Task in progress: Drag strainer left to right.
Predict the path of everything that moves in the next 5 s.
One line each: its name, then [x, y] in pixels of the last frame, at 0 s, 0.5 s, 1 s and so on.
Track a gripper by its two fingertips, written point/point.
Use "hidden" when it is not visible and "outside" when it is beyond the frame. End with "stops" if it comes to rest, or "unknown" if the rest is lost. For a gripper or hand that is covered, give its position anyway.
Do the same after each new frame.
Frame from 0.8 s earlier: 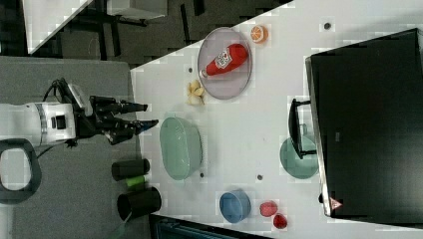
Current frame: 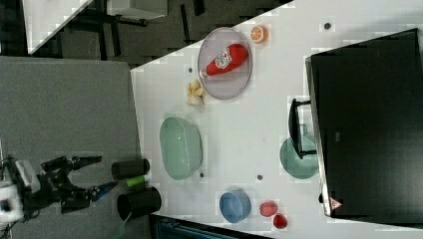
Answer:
green oval strainer: [181, 147] [181, 147] [181, 147] [181, 147] [181, 147] [187, 147] [198, 145] [214, 144] [229, 144] [243, 143] [255, 143]
robot gripper: [102, 158]/[118, 183] [127, 153]/[138, 177] [152, 148]/[158, 171] [177, 140]/[181, 162] [182, 136]/[186, 162] [191, 132]/[194, 161] [203, 129]/[206, 158] [222, 129]/[222, 159] [240, 128]/[240, 159] [256, 125]/[256, 157] [269, 123]/[271, 155]

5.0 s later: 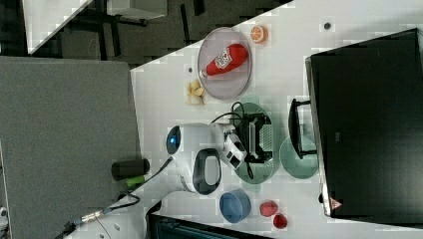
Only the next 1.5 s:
robot gripper: [270, 122]/[272, 155] [256, 131]/[261, 160] [194, 143]/[206, 172] [140, 153]/[158, 183]

